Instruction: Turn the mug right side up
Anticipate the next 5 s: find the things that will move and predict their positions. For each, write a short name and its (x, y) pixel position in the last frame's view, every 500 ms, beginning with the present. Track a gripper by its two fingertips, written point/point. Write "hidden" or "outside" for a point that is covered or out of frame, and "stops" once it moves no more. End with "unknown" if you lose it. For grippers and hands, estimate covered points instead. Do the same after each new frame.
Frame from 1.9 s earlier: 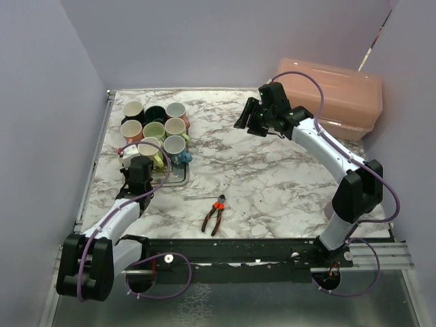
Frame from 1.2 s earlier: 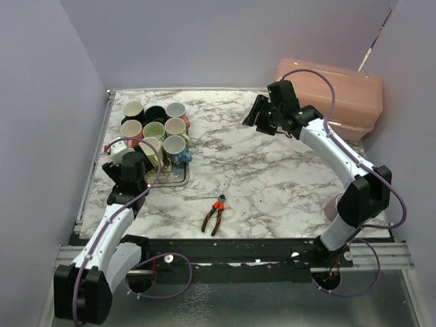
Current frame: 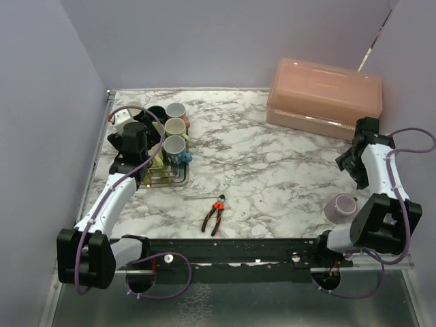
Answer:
mauve mug: (340, 208) (337, 208) (316, 211) (308, 209) (303, 209) (300, 209) (278, 200) (250, 190) (251, 189) (251, 190) (235, 188)
robot's left gripper: (130, 141)/(152, 130) (146, 130)/(169, 125) (168, 130)/(190, 129) (193, 131)/(214, 131) (221, 144)/(241, 147) (232, 149)/(251, 154) (231, 155)/(251, 156) (233, 167)/(253, 163) (233, 175)/(253, 169) (243, 177)/(249, 176) (244, 177)/(246, 177)
robot's right gripper: (344, 171)/(359, 188) (344, 189)/(356, 206) (316, 189)/(324, 199) (279, 171)/(280, 171) (294, 159)/(306, 168) (304, 197)/(319, 214) (282, 187)/(290, 207) (256, 176)/(264, 193) (267, 175)/(275, 191) (275, 177)/(283, 193) (280, 174)/(288, 189)

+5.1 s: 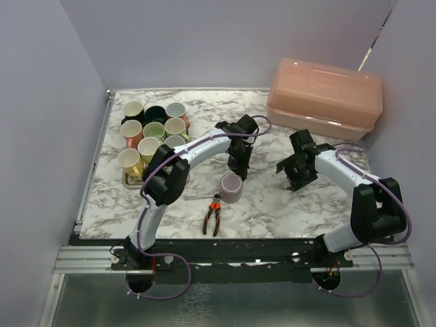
mauve mug: (231, 187) (229, 186) (229, 186) (229, 186) (229, 186) (226, 185) (223, 183) hidden hidden (238, 141) (238, 141)
thin clear-handled screwdriver: (200, 198) (200, 205) (200, 206) (200, 206) (200, 207) (200, 210) stops
robot's left gripper: (244, 177)/(245, 177) (238, 172)/(243, 175) (237, 172)/(242, 177) (238, 173)/(242, 177) (238, 174)/(242, 178) (238, 177)/(239, 177) (238, 167)/(239, 168) (239, 156)/(239, 157) (247, 142)/(247, 143) stops
robot's right gripper: (279, 173)/(288, 188) (279, 172)/(289, 185) (283, 166)/(293, 180) (284, 166)/(294, 180) (284, 166)/(294, 180) (284, 166)/(294, 180) (276, 156)/(286, 170) (259, 142)/(266, 157) (252, 138)/(257, 152) (249, 138)/(253, 149) (246, 139)/(247, 143)

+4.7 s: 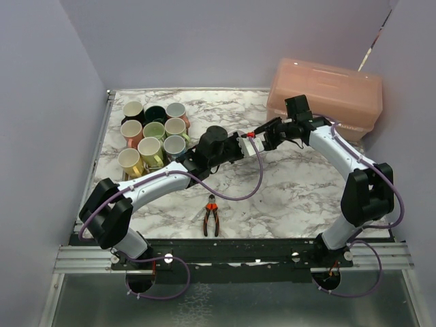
mauve mug: (238, 141) (238, 140) (237, 138) (237, 139) (212, 158) (184, 169) (173, 168) (171, 168) (172, 170) stops
robot's left gripper: (249, 142)/(250, 143) (248, 143)/(249, 144) (247, 138)/(251, 147) (233, 123)/(248, 135) (181, 99)/(208, 99) (156, 103)/(184, 97) (155, 100)/(182, 94) (156, 100)/(183, 94) (157, 100)/(184, 95) (159, 100)/(186, 95) (160, 102)/(188, 99)
robot's right gripper: (246, 137)/(249, 146) (246, 140)/(246, 142) (247, 135)/(248, 137) (254, 129)/(256, 130) (227, 146)/(228, 146) (192, 167)/(194, 166) (177, 162)/(179, 161) (172, 161)/(174, 160) (176, 170)/(178, 168) (174, 176)/(183, 167) (177, 178)/(186, 169)

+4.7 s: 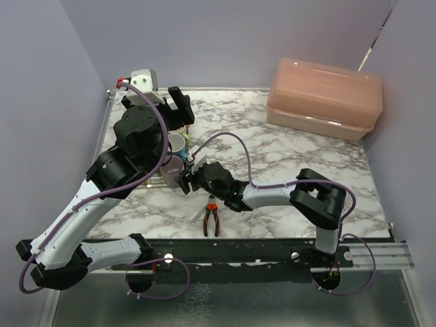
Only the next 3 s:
robot's left gripper: (159, 101)/(187, 96) (160, 105)/(189, 102) (158, 105)/(187, 102) (158, 105)/(187, 102) (158, 105)/(187, 102) (158, 105)/(188, 103) (146, 113)/(178, 111)
robot's right gripper: (175, 179)/(187, 167) (183, 183)/(190, 177) (186, 181)/(192, 177) (188, 174)/(190, 172) (186, 169)/(188, 168) (184, 173)/(192, 164) (197, 168)/(212, 158)

